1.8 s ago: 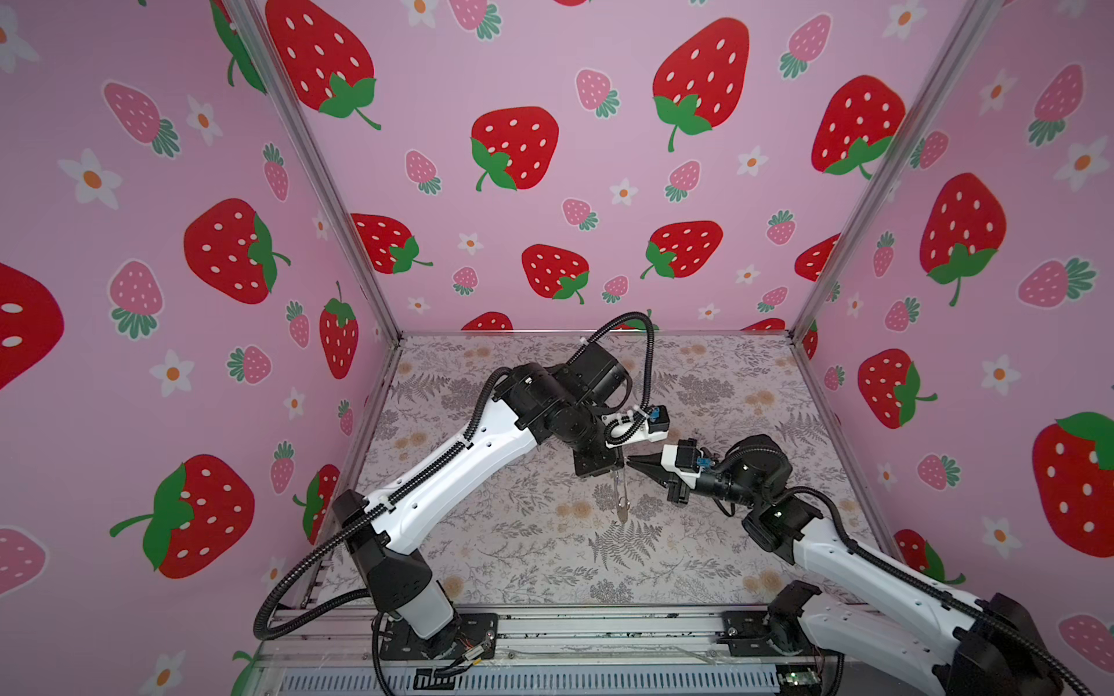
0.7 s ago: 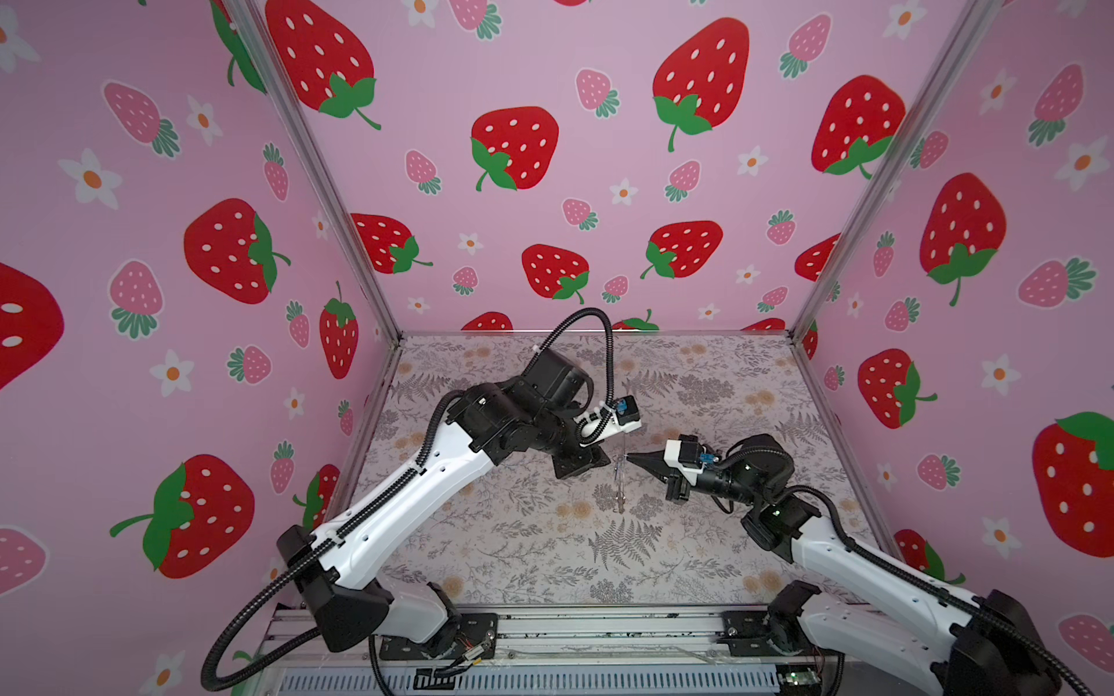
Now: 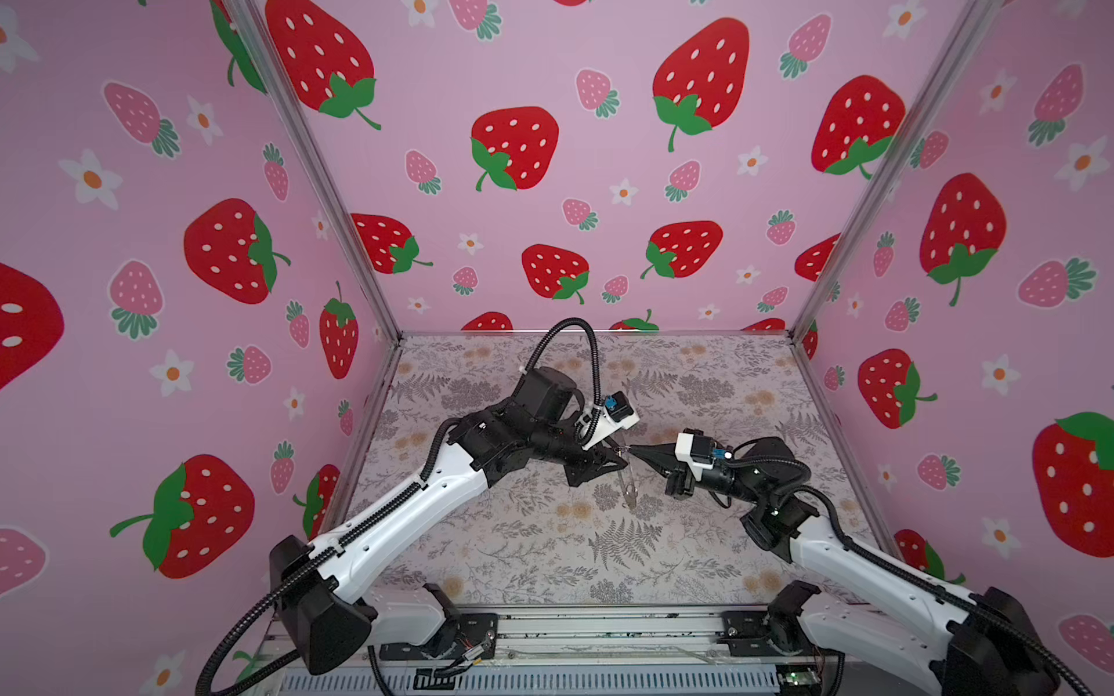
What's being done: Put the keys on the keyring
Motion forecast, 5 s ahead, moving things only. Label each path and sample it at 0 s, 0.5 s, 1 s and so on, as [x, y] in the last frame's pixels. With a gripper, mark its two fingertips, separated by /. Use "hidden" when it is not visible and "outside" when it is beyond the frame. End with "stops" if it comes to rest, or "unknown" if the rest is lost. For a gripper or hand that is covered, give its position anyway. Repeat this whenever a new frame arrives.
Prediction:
key with blue tag: hidden [621, 451] [621, 449] [628, 456] [624, 461] [621, 466] [621, 469] [620, 473] [617, 473] [611, 468] [608, 467]

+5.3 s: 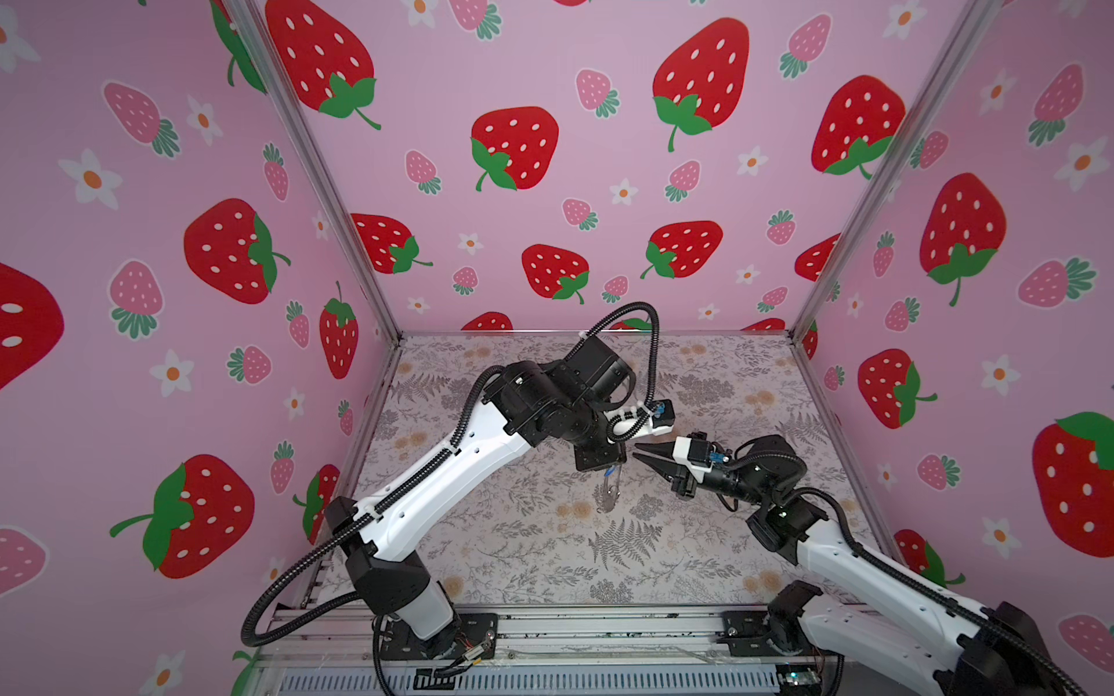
large flat metal keyring: [609, 480] [621, 482] [627, 480] [621, 476] [617, 472] [618, 473] [625, 471] [634, 470] stops
robot's left gripper: [623, 450]/[623, 451] [623, 453]/[624, 454] [625, 453]/[625, 454] [622, 448]/[623, 457] [602, 443]/[607, 459] [615, 450]/[621, 469] [619, 454]/[624, 469] [623, 461]/[623, 464] [628, 465]/[629, 467] stops

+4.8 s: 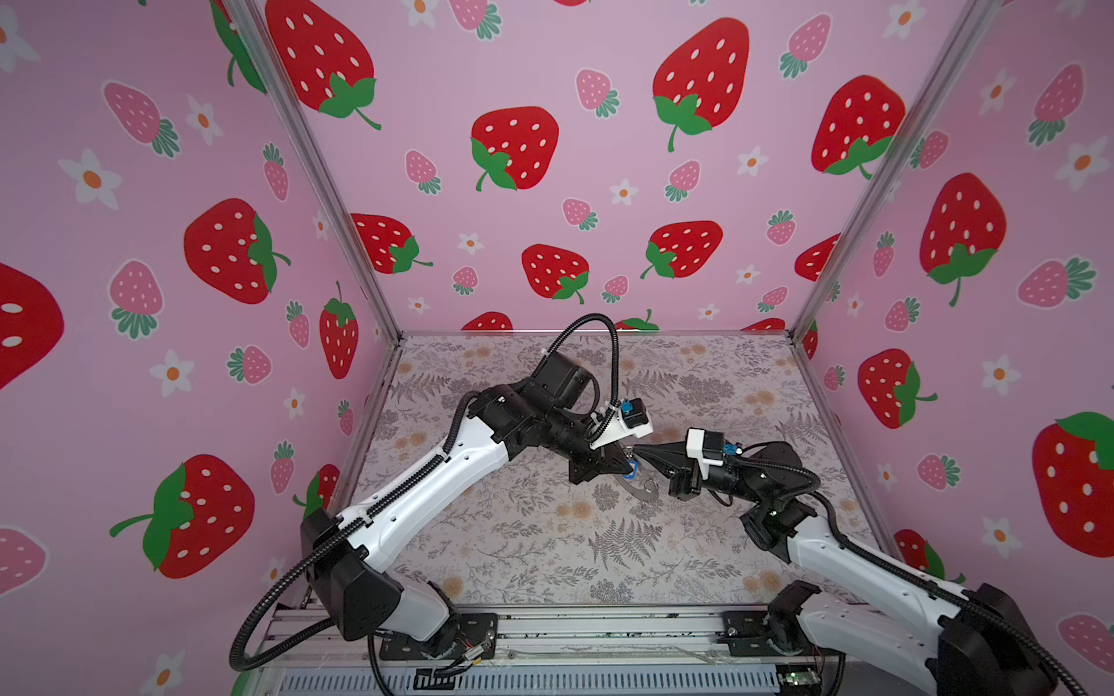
large flat metal keyring: [637, 473] [632, 476] [625, 480] [614, 480] [614, 480] [618, 478] [662, 459] [651, 442] [624, 458] stops
key with blue tag: [632, 468] [626, 469] [617, 470] [608, 467] [607, 462] [628, 457] [653, 449] [622, 449] [589, 473] [574, 481] [573, 482]
robot's left gripper: [631, 470]/[631, 473] [629, 470]/[629, 472] [617, 468]/[618, 470] [609, 464]/[609, 466] [604, 462]/[604, 464] [616, 453]/[617, 455] [671, 434]/[672, 435] [628, 441]/[629, 442] [590, 474]/[591, 475] [576, 478]/[579, 482] [556, 458]/[563, 466]
robot's right gripper: [635, 446]/[635, 445] [636, 446]/[636, 446] [635, 452]/[635, 452] [631, 457]/[631, 457] [631, 457]/[631, 456] [651, 454]/[661, 437] [718, 425]/[746, 416] [714, 434]/[739, 425] [703, 444]/[726, 432] [702, 450]/[725, 438] [692, 453]/[713, 439]

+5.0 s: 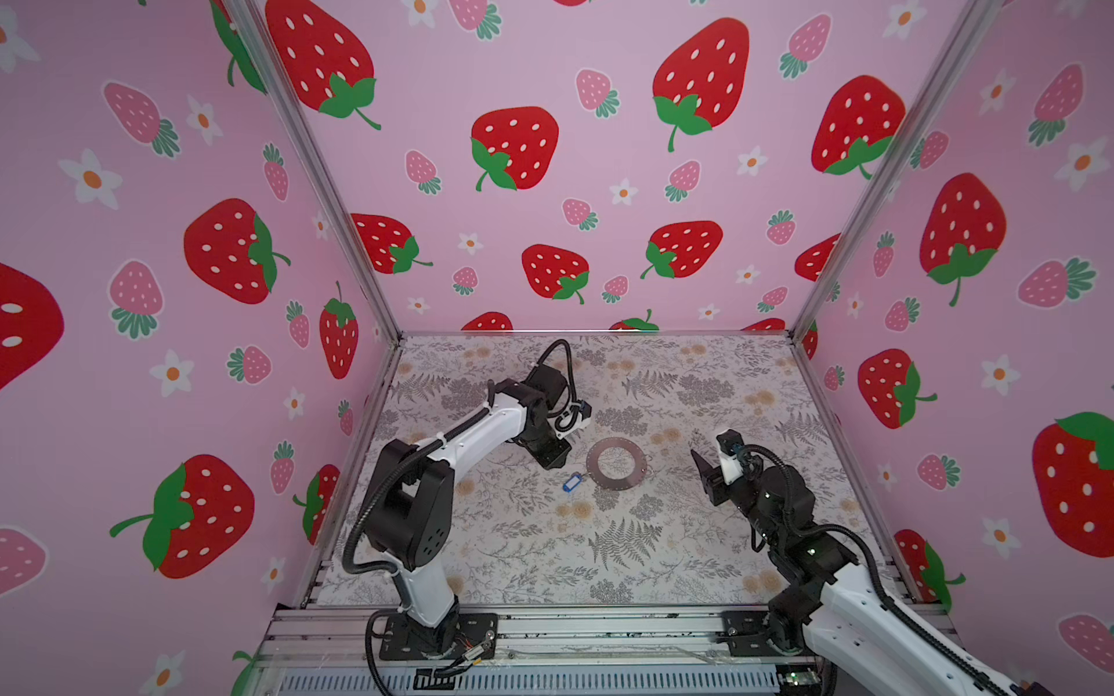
large flat metal keyring: [616, 463] [616, 463] [616, 463] [616, 463] [616, 463] [616, 463] [616, 462] [622, 458] [637, 467] [632, 482] [611, 482]
key with blue tag: [573, 482] [573, 482] [573, 482] [573, 482] [573, 482] [573, 482] [573, 482] [581, 483] [652, 496] [633, 519] [602, 525]
robot's left gripper: [556, 458]/[563, 466] [551, 413]/[580, 441] [547, 399]/[577, 419] [544, 408]/[576, 427] [549, 412]/[580, 433] [551, 415]/[580, 436] [554, 413]/[579, 432] [574, 437]/[580, 445] [589, 456]/[592, 464] [600, 456]/[604, 466] [612, 462]/[613, 471]
robot's right gripper: [692, 453]/[713, 439] [661, 460]/[671, 446] [655, 451]/[663, 438] [652, 456]/[657, 445] [651, 461]/[654, 451] [649, 461]/[650, 457] [649, 461]/[649, 461] [648, 451]/[648, 451] [637, 454]/[637, 454] [630, 461]/[630, 461] [625, 465]/[625, 465]

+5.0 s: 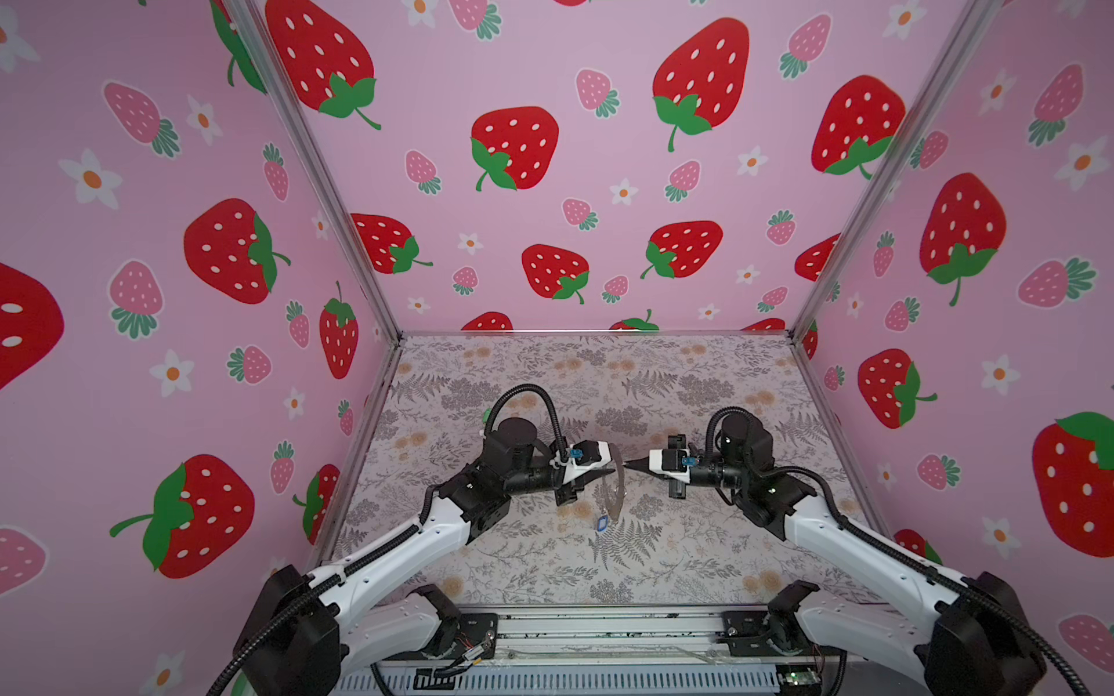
key with blue tag: [602, 525] [599, 515] [624, 520] [622, 529] [619, 529] [619, 527] [618, 525] [612, 505] [598, 515] [600, 517] [616, 517]

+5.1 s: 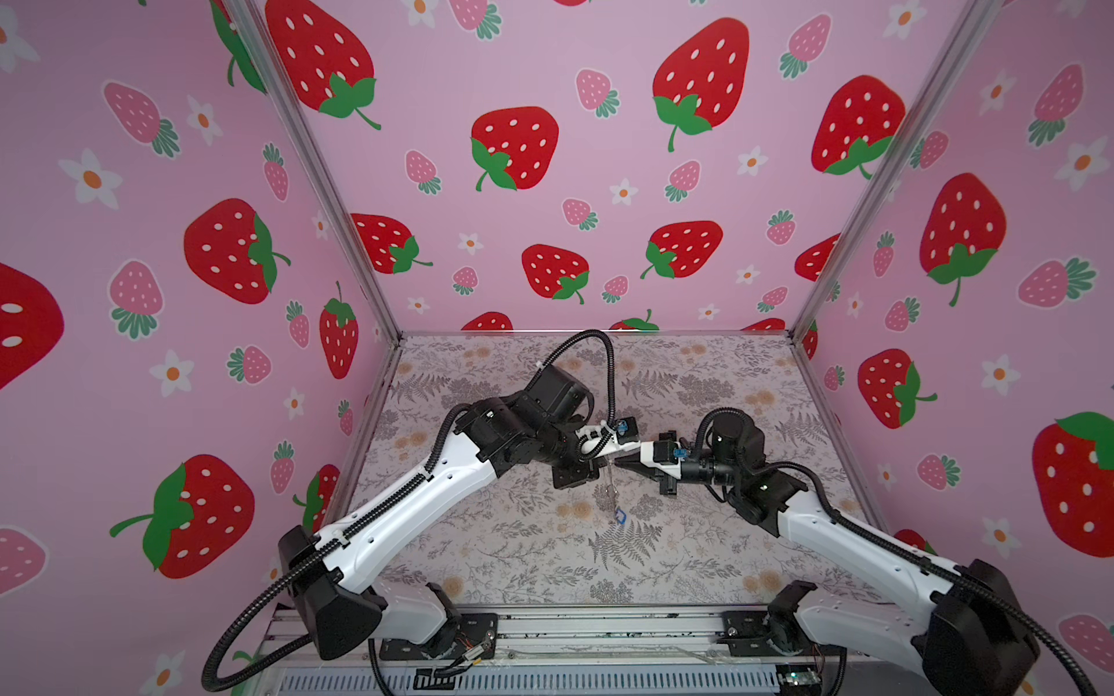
key with blue tag: [620, 517] [608, 520] [595, 515] [613, 520] [606, 513] [601, 515] [597, 518] [598, 519] [602, 519] [609, 524] [601, 517]
robot's left gripper: [604, 465]/[605, 465] [604, 465]/[604, 466] [603, 467]/[604, 467] [593, 444]/[598, 463] [592, 454]/[595, 467] [602, 453]/[603, 463] [604, 459]/[604, 460] stops

